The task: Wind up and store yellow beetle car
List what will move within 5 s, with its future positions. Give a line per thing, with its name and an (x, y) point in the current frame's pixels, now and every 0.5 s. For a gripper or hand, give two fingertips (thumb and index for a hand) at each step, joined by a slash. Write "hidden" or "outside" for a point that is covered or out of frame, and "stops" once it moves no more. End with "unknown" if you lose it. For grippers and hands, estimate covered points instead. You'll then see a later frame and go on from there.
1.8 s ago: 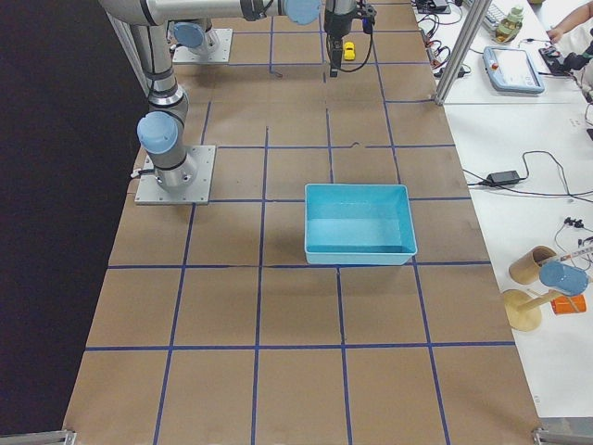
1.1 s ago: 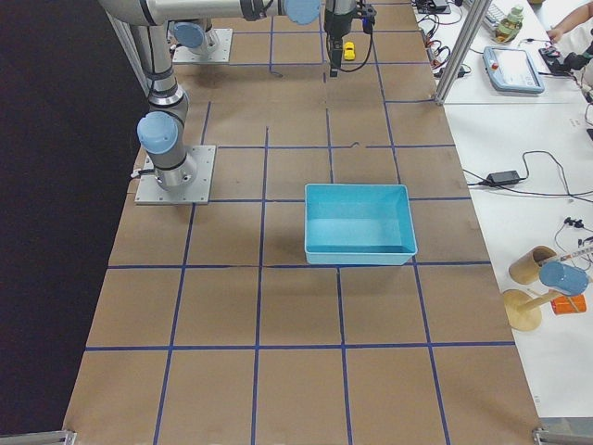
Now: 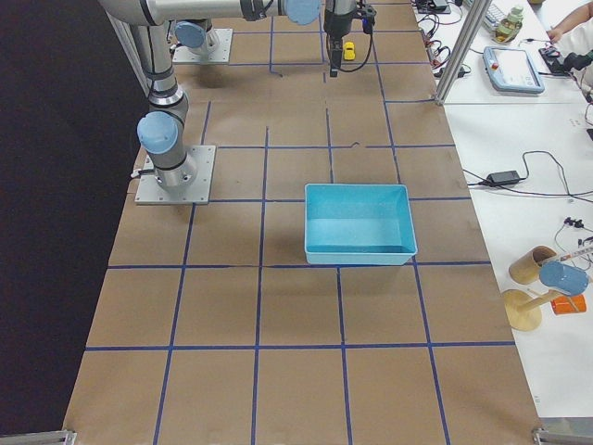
robot's left gripper: (349, 11)/(332, 16) (359, 22)/(340, 24) (360, 32)/(341, 30) (361, 39)/(343, 38) (359, 43)/(342, 43) (357, 45)/(343, 45) (354, 46)/(346, 46) stops

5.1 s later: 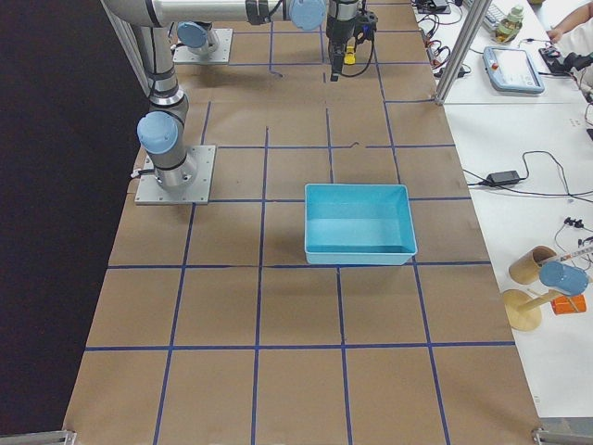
robot's left gripper: (354, 51)/(346, 50) (354, 50)/(346, 50) (354, 49)/(346, 49) (354, 49)/(346, 49) (354, 46)/(346, 46) (354, 45)/(346, 45) (354, 43)/(346, 43) (354, 43)/(346, 42) stops

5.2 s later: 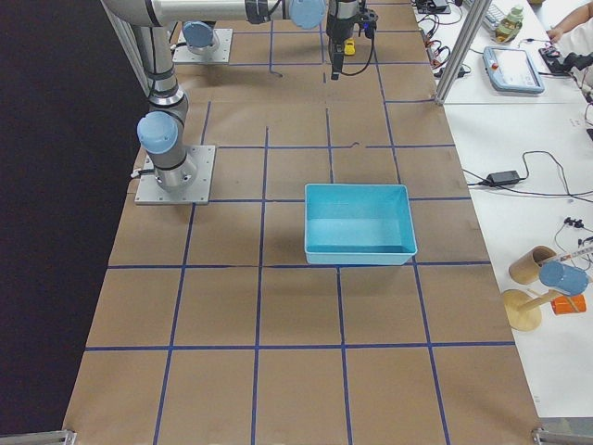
yellow beetle toy car: (349, 46) (351, 78) (353, 117) (357, 162) (358, 173) (359, 180) stops
person's hand: (548, 34)/(551, 42) (548, 34)/(551, 42) (547, 33)/(551, 41) (546, 32)/(550, 39) (543, 28)/(546, 35) stops
robot's left gripper: (358, 36)/(344, 36) (361, 24)/(342, 26) (351, 4)/(336, 10) outside outside stops
robot's right gripper: (334, 61)/(334, 79) (334, 61)/(334, 79) (333, 60)/(335, 79) (333, 61)/(336, 80) (331, 63)/(338, 81) (327, 67)/(344, 83) (326, 77)/(351, 88) (333, 105)/(360, 113) (348, 133)/(375, 137) (353, 150)/(379, 153) (350, 168)/(375, 168)

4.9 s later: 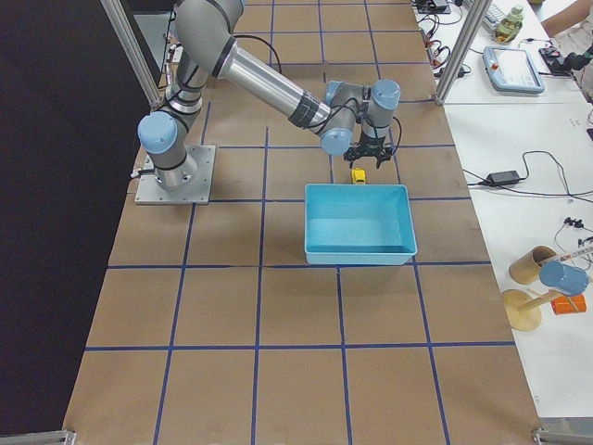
yellow beetle toy car: (359, 180) (360, 180) (361, 179) (362, 179) (370, 162) (376, 164) (381, 186) (372, 200) (360, 212) (348, 224) (348, 224)
person's hand: (541, 25)/(544, 32) (543, 28)/(546, 35) (545, 31)/(549, 38) stops
robot's right gripper: (352, 166)/(376, 166) (344, 175)/(368, 175) (347, 180)/(369, 180) (355, 181)/(366, 180) (363, 162)/(376, 162) (374, 144)/(386, 149) (383, 176)/(390, 186) (367, 202)/(369, 214) (353, 215)/(353, 226) (347, 218)/(347, 231) (350, 202)/(350, 226)

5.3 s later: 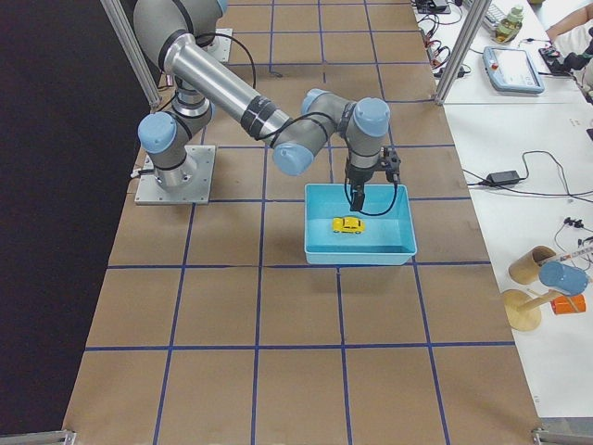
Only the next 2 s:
robot's right gripper: (353, 185)/(354, 209) (352, 125)/(351, 147) (348, 79)/(346, 99) (344, 71)/(342, 90) (347, 70)/(344, 89)

